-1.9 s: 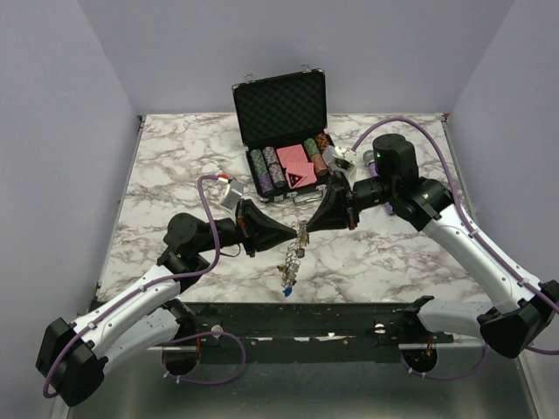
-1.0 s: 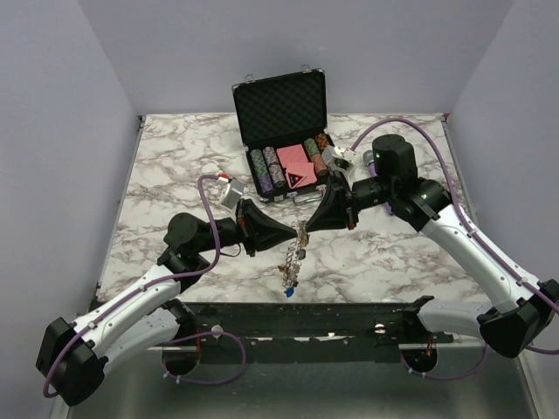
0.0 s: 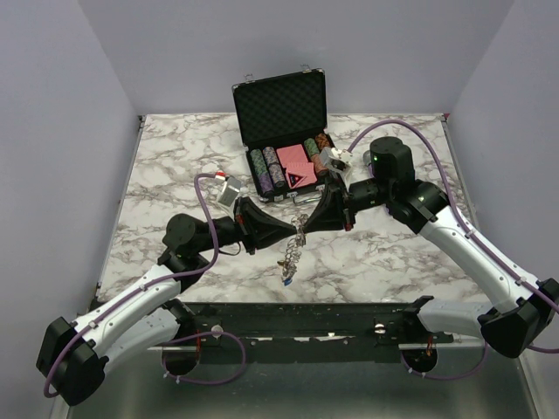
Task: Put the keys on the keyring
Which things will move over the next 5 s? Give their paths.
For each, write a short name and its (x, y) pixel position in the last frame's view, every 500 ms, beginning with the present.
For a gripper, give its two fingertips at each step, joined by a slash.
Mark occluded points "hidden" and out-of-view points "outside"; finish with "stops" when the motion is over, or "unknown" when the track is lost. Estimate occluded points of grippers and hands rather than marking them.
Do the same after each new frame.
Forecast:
metal keyring bundle with blue tag: (293, 250) (292, 251) (291, 252) (291, 253) (291, 253) (290, 253) (290, 253) (288, 257) (284, 261) (291, 252) (289, 255)
small black-headed key: (303, 237) (303, 237) (303, 237) (303, 237) (303, 237) (303, 236) (302, 234) (304, 237) (314, 244) (314, 236) (303, 241)
robot's left gripper: (296, 228)/(296, 228) (291, 230)/(291, 230) (292, 229)/(292, 229) (292, 228)/(292, 228) (292, 229)/(292, 229) (291, 229)/(291, 229) (291, 229)/(291, 229) (290, 232)/(290, 232) (285, 240)/(285, 240) (288, 235)/(288, 235) (286, 240)/(286, 240)
robot's right gripper: (303, 228)/(303, 228) (304, 228)/(304, 228) (303, 229)/(303, 229) (303, 229)/(303, 229) (302, 228)/(302, 228) (302, 226)/(302, 226) (301, 225)/(301, 225) (302, 227)/(302, 227) (315, 236)/(315, 236) (314, 230)/(314, 230) (303, 236)/(303, 236)

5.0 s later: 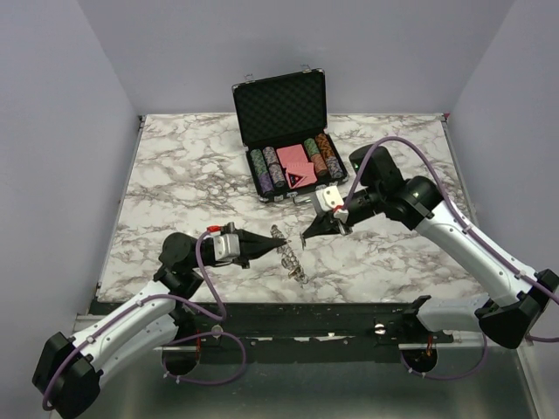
small black-headed key: (303, 241) (297, 243) (295, 243) stops
robot's right gripper: (303, 236)/(303, 236) (296, 237)/(296, 237) (294, 237)/(294, 237) stops

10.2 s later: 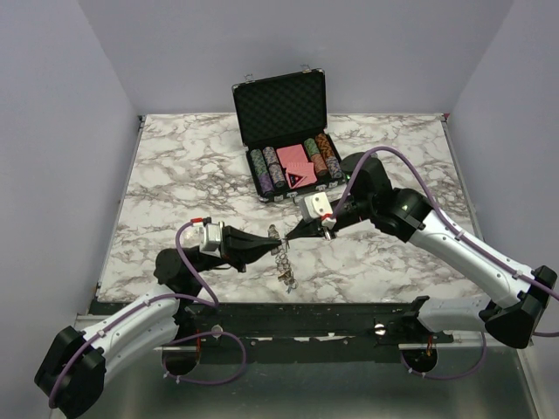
metal keyring bundle with blue tag: (283, 258) (284, 260) (286, 262) (288, 265) (289, 269) (290, 271) (289, 272) (287, 272) (287, 270) (286, 269) (284, 265)
small black-headed key: (287, 244) (288, 245) (289, 246) (291, 247) (294, 249) (297, 250) (298, 249) (295, 246) (292, 245) (287, 239) (283, 236)
robot's left gripper: (280, 240)/(280, 240) (281, 240)/(281, 240) (282, 240)/(282, 240) (287, 243)/(287, 243) (290, 246)/(290, 246) (291, 248)/(291, 248) (290, 247)/(290, 247) (289, 246)/(289, 246) (290, 247)/(290, 247) (287, 243)/(287, 243) (285, 240)/(285, 240)
robot's right gripper: (287, 236)/(287, 236) (287, 237)/(287, 237) (288, 237)/(288, 237) (289, 240)/(289, 240) (290, 242)/(290, 242) (288, 243)/(288, 241) (285, 242)/(282, 232) (284, 241)/(280, 229) (285, 241)/(280, 226) (298, 259)/(294, 251) (295, 271)/(292, 260)

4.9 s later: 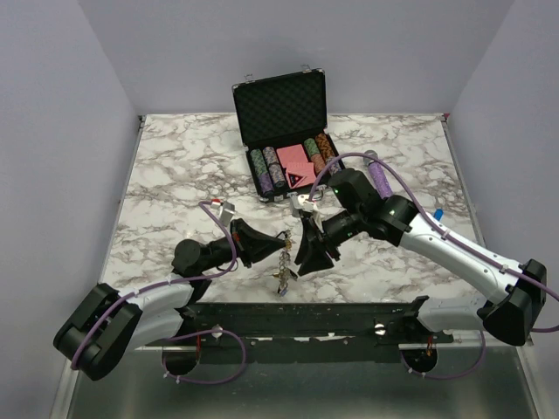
metal keyring bundle with blue tag: (285, 265) (283, 265) (283, 266) (283, 266) (283, 265) (282, 264) (281, 264) (279, 264) (278, 261) (276, 258) (275, 256)
small black-headed key: (283, 236) (282, 236) (281, 236) (280, 235) (279, 234) (277, 233) (277, 233) (276, 233) (273, 229) (270, 226) (269, 224)
robot's left gripper: (285, 241)/(285, 241) (284, 240)/(284, 240) (283, 242)/(283, 242) (282, 241)/(282, 241) (281, 239)/(281, 239) (280, 239)/(280, 239) (279, 240)/(279, 240) (278, 240)/(278, 240) (274, 233)/(274, 233) stops
robot's right gripper: (298, 273)/(295, 263) (289, 263)/(289, 250) (289, 259)/(290, 246) (287, 257)/(288, 244) (286, 259)/(288, 246) (286, 253)/(288, 241) (283, 247)/(284, 238) (288, 254)/(288, 246) (287, 250)/(288, 237) (280, 239)/(284, 223) (276, 229)/(279, 218)

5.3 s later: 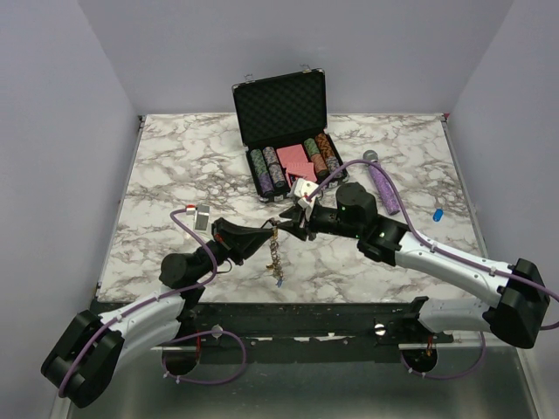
robot's left gripper: (272, 229)/(272, 229) (272, 229)/(272, 229) (272, 229)/(272, 229) (270, 230)/(270, 230) (268, 229)/(268, 229) (268, 230)/(268, 230) (268, 230)/(268, 230) (268, 230)/(268, 230) (268, 229)/(268, 229) (268, 230)/(269, 231) (251, 229)/(254, 245)
robot's right gripper: (276, 224)/(279, 215) (277, 218)/(278, 214) (270, 216)/(272, 212) (263, 212)/(267, 200) (277, 235)/(277, 224) (274, 242)/(273, 235) (275, 235)/(275, 228) (271, 232)/(272, 229) (270, 231)/(270, 231) (272, 232)/(272, 232) (277, 229)/(277, 229)

